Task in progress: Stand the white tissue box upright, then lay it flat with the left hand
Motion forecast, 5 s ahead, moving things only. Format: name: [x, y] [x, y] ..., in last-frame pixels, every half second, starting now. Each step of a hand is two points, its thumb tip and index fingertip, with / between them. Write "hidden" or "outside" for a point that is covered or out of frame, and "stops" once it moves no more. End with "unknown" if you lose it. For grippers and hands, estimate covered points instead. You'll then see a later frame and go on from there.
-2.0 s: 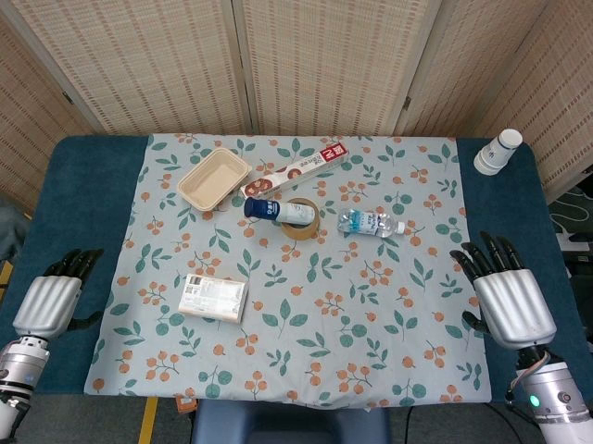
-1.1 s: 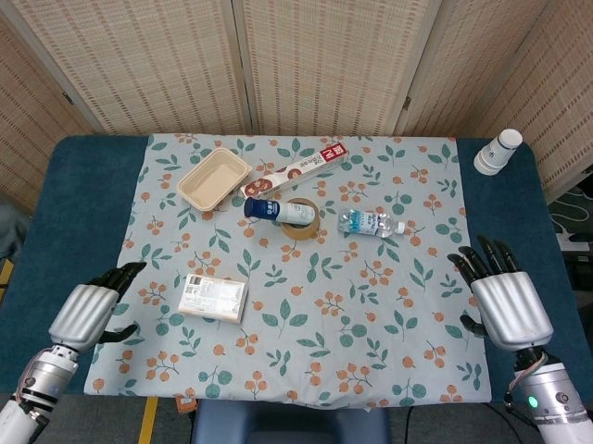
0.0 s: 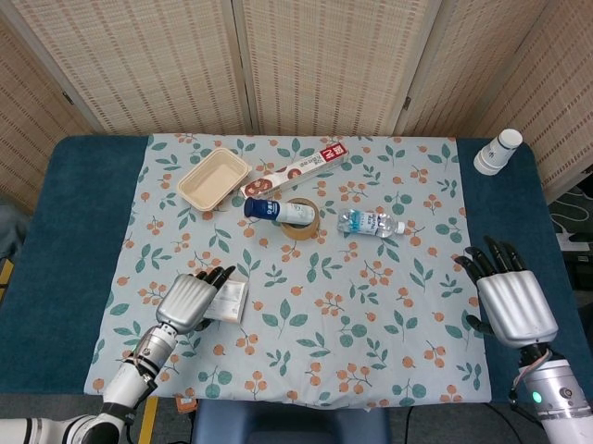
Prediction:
white and peach tissue box: [213, 298] [213, 298] [213, 298] [213, 298] [213, 298] [213, 298] [213, 298] [214, 297] [224, 286] [247, 256] [243, 253]
left robot hand: [211, 320]/[234, 267] [220, 322]/[242, 268] [226, 324]/[251, 272] [225, 323]/[253, 272] [222, 322]/[252, 271] [220, 322]/[250, 275] [218, 322]/[249, 278] [218, 320]/[248, 281] [228, 309]/[250, 269] [256, 275]/[252, 231] [246, 267]/[232, 225]

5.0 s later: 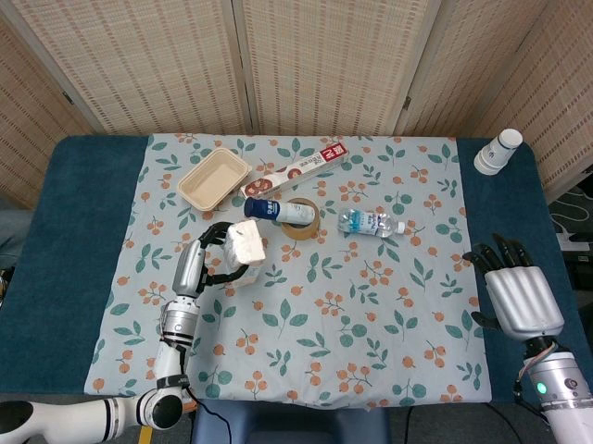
white and peach tissue box: [244, 253] [240, 258] [238, 267] [235, 269] stops
left robot hand: [246, 266]/[233, 225] [241, 272]/[226, 233] [241, 280]/[226, 240] [240, 285]/[215, 230] [216, 286]/[188, 226] [196, 284]/[173, 217] [196, 299]/[196, 231] [228, 308]/[238, 241] [242, 304]/[252, 238] [241, 297]/[251, 233] [237, 294]/[248, 231]

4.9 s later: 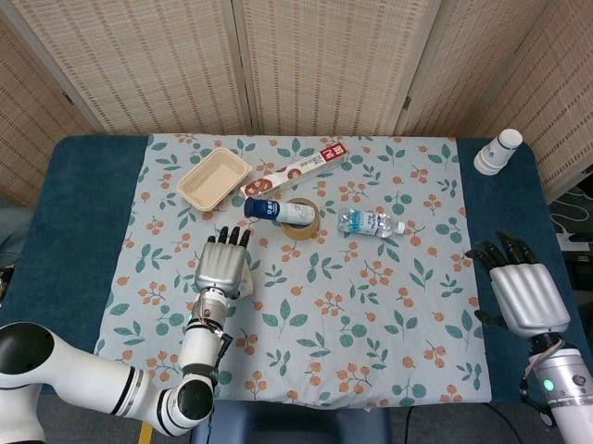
white and peach tissue box: [233, 270] [232, 271] [231, 272] [232, 272] [241, 258] [258, 247] [247, 261] [239, 272] [237, 277] [240, 283] [233, 286]
left robot hand: [237, 294]/[248, 230] [234, 293]/[246, 232] [232, 292]/[244, 237] [233, 290]/[244, 244] [243, 276]/[246, 229] [248, 267]/[245, 227] [236, 282]/[231, 243] [228, 291]/[222, 256] [226, 297]/[221, 263] [228, 303]/[217, 251] [223, 299]/[207, 237]

